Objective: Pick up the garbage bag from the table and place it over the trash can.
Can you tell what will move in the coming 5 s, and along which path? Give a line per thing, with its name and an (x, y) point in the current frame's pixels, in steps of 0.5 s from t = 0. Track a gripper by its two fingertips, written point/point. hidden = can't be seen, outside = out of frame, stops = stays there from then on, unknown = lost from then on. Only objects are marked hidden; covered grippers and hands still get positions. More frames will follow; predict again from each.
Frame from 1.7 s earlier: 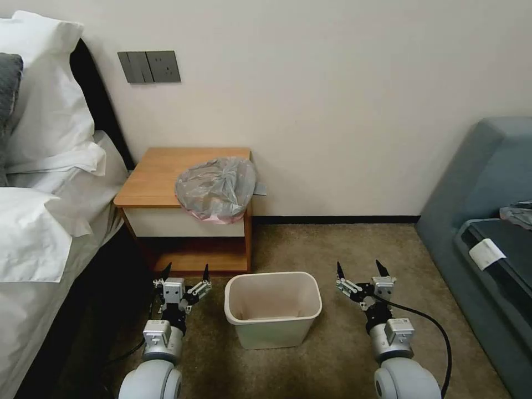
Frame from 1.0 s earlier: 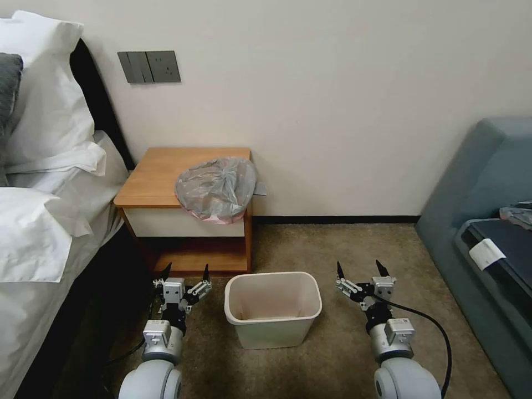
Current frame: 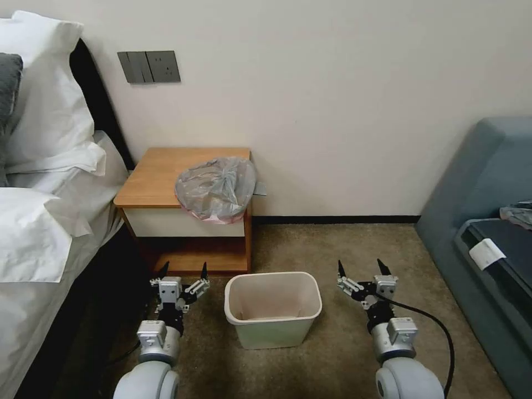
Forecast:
gray plastic garbage bag: (216, 190) (216, 190) (216, 190) (216, 190) (216, 190) (216, 190) (216, 190) (216, 190) (215, 203) (213, 217) (212, 230)
robot's left gripper: (169, 262)/(207, 262) (153, 253)/(195, 249) (146, 255)/(190, 248) (140, 254)/(188, 252) (142, 256)/(189, 255) (137, 264)/(183, 260) (136, 259)/(182, 255) (132, 261)/(178, 256) (131, 260)/(178, 254) (132, 257)/(179, 252) (134, 256)/(181, 251)
robot's right gripper: (379, 261)/(341, 262) (399, 249)/(356, 245) (408, 253)/(361, 248) (386, 225)/(348, 217) (346, 223)/(322, 210) (311, 215)/(294, 199) (277, 209)/(273, 187) (261, 200)/(259, 177) (259, 194)/(258, 182) (258, 188)/(258, 188) (258, 217)/(258, 217)

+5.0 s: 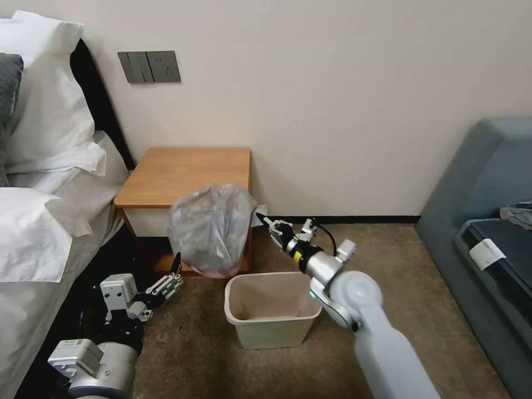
gray plastic garbage bag: (212, 230) (229, 273) (244, 307) (246, 308) (246, 308) (248, 308) (251, 308) (253, 307) (254, 307) (255, 306) (253, 303)
robot's left gripper: (134, 256)/(181, 251) (137, 252)/(184, 249) (139, 250)/(186, 247) (147, 252)/(193, 250) (177, 287)/(217, 285) (200, 300)/(228, 298) (208, 293)/(236, 291) (213, 288)/(241, 286) (213, 293)/(240, 292) (218, 294)/(241, 293) (229, 282)/(234, 282)
robot's right gripper: (258, 217)/(258, 217) (277, 273)/(277, 273) (292, 292)/(288, 288) (327, 292)/(309, 274) (339, 279)/(316, 256) (341, 273)/(316, 252) (342, 277)/(317, 256) (342, 281)/(317, 260) (343, 284)/(319, 262) (344, 284)/(320, 262) (338, 263)/(312, 245)

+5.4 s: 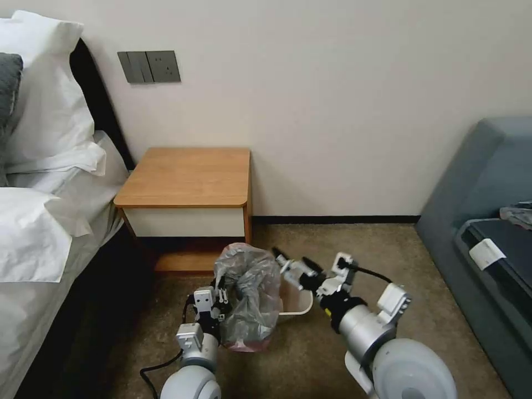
gray plastic garbage bag: (247, 297) (241, 293) (240, 292) (239, 290) (243, 284) (247, 277) (243, 274) (239, 272) (238, 267) stops
beige plastic trash can: (265, 293) (259, 287) (258, 285) (258, 283) (258, 283) (256, 280) (251, 275) (246, 270) (246, 266) stops
robot's left gripper: (218, 273)/(221, 273) (212, 265)/(215, 265) (210, 264)/(213, 264) (210, 265)/(213, 264) (206, 266)/(210, 266) (208, 266)/(212, 266) (200, 261)/(203, 260) (192, 260)/(195, 260) (190, 253)/(193, 252) (192, 249)/(195, 248) (195, 249)/(198, 248)
robot's right gripper: (297, 263)/(268, 255) (286, 268)/(258, 262) (276, 265)/(256, 261) (270, 261)/(265, 260) (284, 235)/(284, 235) (308, 236)/(308, 236) (312, 247)/(312, 247) (313, 239)/(297, 234) (302, 276)/(271, 267) (296, 277)/(266, 269) (280, 273)/(261, 268)

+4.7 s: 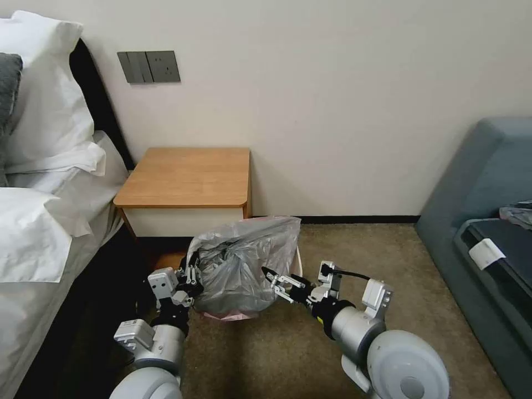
gray plastic garbage bag: (242, 267) (241, 265) (241, 263) (240, 258) (239, 253) (239, 249) (241, 247) (243, 245) (245, 246) (247, 247) (249, 247)
beige plastic trash can: (249, 265) (249, 264) (250, 263) (246, 261) (243, 259) (241, 258) (243, 258) (245, 259) (247, 259) (250, 259) (253, 257)
robot's left gripper: (193, 247)/(196, 247) (196, 249)/(199, 248) (196, 255)/(199, 254) (190, 253)/(192, 252) (186, 249)/(188, 248) (180, 248)/(183, 247) (182, 249)/(185, 247) (189, 251)/(192, 249) (194, 250)/(197, 248) (198, 252)/(200, 250) (200, 249)/(202, 248)
robot's right gripper: (292, 276)/(264, 269) (275, 271)/(263, 268) (270, 263)/(270, 263) (289, 252)/(289, 252) (298, 248)/(296, 247) (311, 246)/(292, 240) (305, 225)/(280, 218) (302, 220)/(282, 211) (294, 216)/(285, 212) (292, 209)/(291, 209) (299, 212)/(299, 212)

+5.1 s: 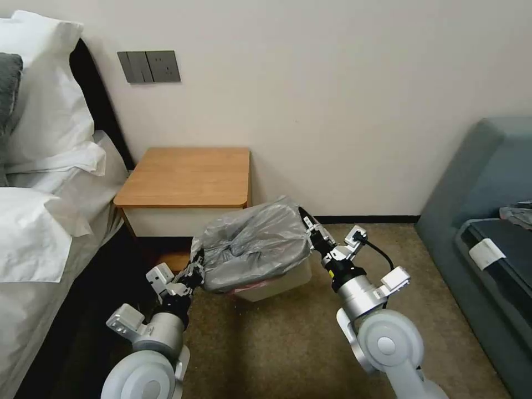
gray plastic garbage bag: (250, 247) (252, 249) (254, 244) (254, 244) (255, 244) (260, 255) (266, 268) (274, 268) stops
beige plastic trash can: (254, 256) (255, 255) (255, 245) (254, 244) (254, 243) (259, 254) (267, 268) (274, 267) stops
robot's left gripper: (200, 250)/(202, 249) (201, 247)/(203, 245) (204, 240)/(206, 238) (205, 239)/(206, 238) (202, 243)/(203, 241) (214, 246)/(217, 246) (220, 238)/(223, 238) (225, 235)/(228, 236) (225, 236)/(228, 236) (229, 237)/(232, 237) (232, 234)/(235, 235)
robot's right gripper: (301, 210)/(301, 210) (306, 215)/(306, 215) (304, 225)/(304, 225) (310, 229)/(307, 227) (353, 236)/(339, 227) (315, 203)/(286, 211) (258, 254)/(247, 268) (256, 250)/(256, 250) (255, 254)/(255, 254) (258, 260)/(258, 260) (259, 259)/(259, 259)

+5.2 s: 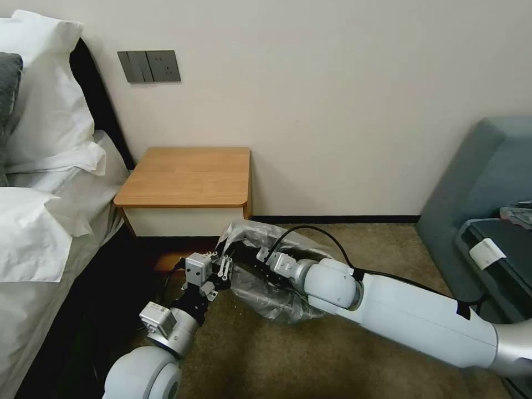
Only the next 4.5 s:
gray plastic garbage bag: (274, 271) (273, 271) (266, 280) (258, 297) (261, 307) (265, 314) (264, 319) stops
beige plastic trash can: (276, 270) (274, 270) (267, 279) (259, 298) (263, 309) (266, 318) (266, 321) stops
robot's left gripper: (234, 234)/(237, 235) (229, 237)/(232, 238) (221, 255)/(223, 255) (211, 281)/(213, 280) (215, 287)/(218, 286) (221, 294)/(223, 294) (214, 297)/(228, 293) (200, 298)/(233, 292) (172, 277)/(209, 272) (148, 288)/(189, 283)
robot's right gripper: (260, 256)/(260, 256) (261, 258)/(261, 258) (265, 260)/(265, 260) (308, 228)/(295, 237) (343, 236)/(308, 249) (340, 241)/(303, 255) (340, 238)/(303, 251) (341, 235)/(303, 248) (349, 245)/(312, 254) (388, 271)/(346, 276)

